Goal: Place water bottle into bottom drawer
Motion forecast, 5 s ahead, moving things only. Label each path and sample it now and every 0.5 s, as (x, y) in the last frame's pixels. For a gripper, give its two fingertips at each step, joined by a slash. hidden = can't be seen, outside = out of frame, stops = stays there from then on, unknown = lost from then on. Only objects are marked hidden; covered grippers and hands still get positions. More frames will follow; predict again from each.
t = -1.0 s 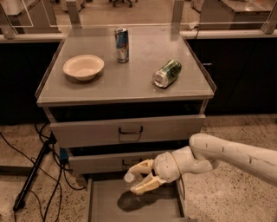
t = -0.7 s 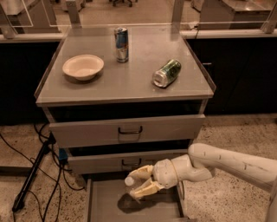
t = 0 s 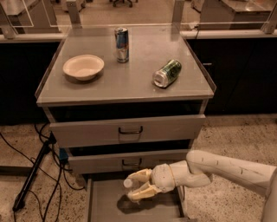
robot gripper: (129, 196)/(128, 177) (128, 195)/(129, 178) (130, 196)/(133, 179) (130, 196)/(133, 179) (130, 195)/(134, 180) (129, 195)/(133, 180) (129, 194)/(134, 179) (130, 193)/(135, 179) (129, 195)/(134, 181) (127, 197)/(133, 183) (126, 197)/(132, 184)

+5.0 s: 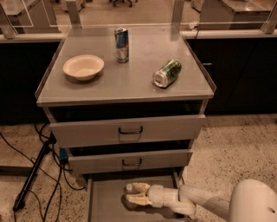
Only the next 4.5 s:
clear plastic water bottle: (131, 196) (130, 195) (129, 195) (126, 197) (124, 198) (123, 199) (122, 200) stops
robot gripper: (126, 197)/(132, 184) (125, 197)/(131, 184) (125, 197)/(131, 184) (123, 198)/(128, 186) (121, 199)/(127, 187) (120, 200)/(126, 188) (119, 201)/(126, 190) stops

